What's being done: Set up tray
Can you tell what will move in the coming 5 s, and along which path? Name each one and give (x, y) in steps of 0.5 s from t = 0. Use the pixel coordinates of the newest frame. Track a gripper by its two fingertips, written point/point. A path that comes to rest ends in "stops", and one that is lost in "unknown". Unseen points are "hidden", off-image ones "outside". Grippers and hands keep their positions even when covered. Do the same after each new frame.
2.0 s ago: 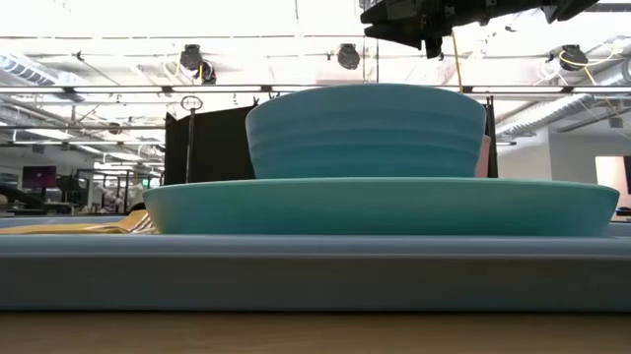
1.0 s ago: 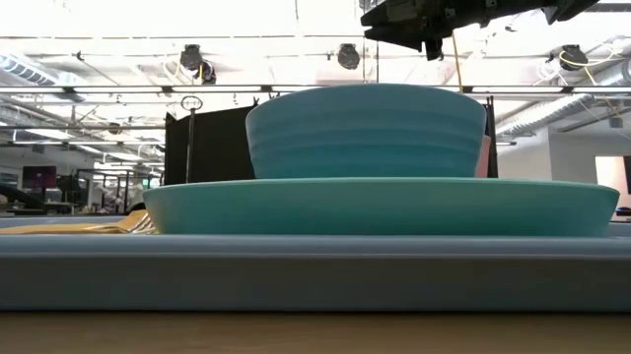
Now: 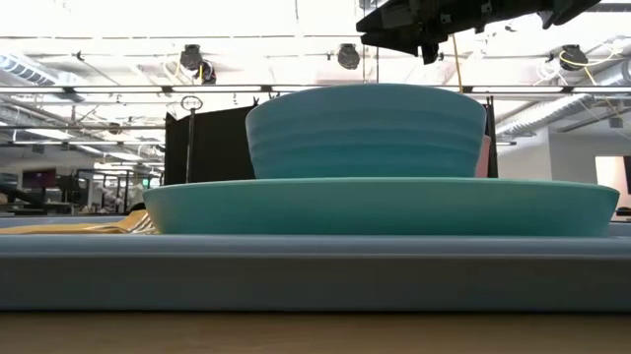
cream-handled knife: hidden (87, 148) (115, 159) (133, 204) (140, 211) (146, 222) (155, 229) stops
robot's left gripper: outside (46, 157)/(52, 149) (117, 157)/(126, 147) (136, 212)/(149, 201) (143, 224)/(156, 212) (140, 243)/(162, 228) (154, 232)/(176, 216) (161, 180)/(178, 164) (167, 31)/(167, 13) outside (182, 21)/(168, 4)
robot's right gripper: (357, 26)/(361, 38) (357, 26)/(361, 38) (356, 8)/(361, 18) outside/(366, 4) outside outside outside/(370, 1) outside/(369, 4) outside/(353, 2) outside/(363, 4) (379, 20)/(373, 31)

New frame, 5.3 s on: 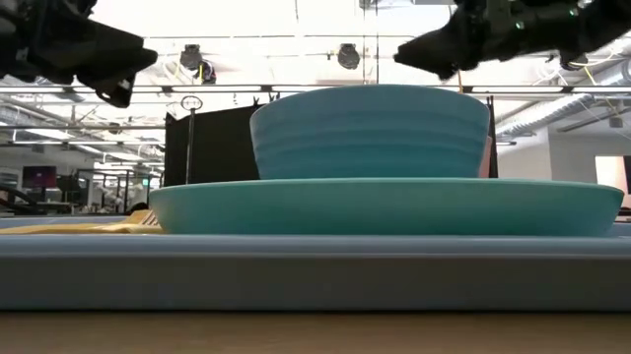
robot's left gripper: (155, 49)/(142, 36) (128, 58)/(112, 47) (117, 38)/(99, 26) (115, 39)/(98, 27) (115, 56)/(100, 44) stops
robot's right gripper: (394, 44)/(391, 52) (440, 33)/(430, 43) (472, 37)/(459, 47) (486, 45)/(475, 55) (483, 69)/(474, 81) stops

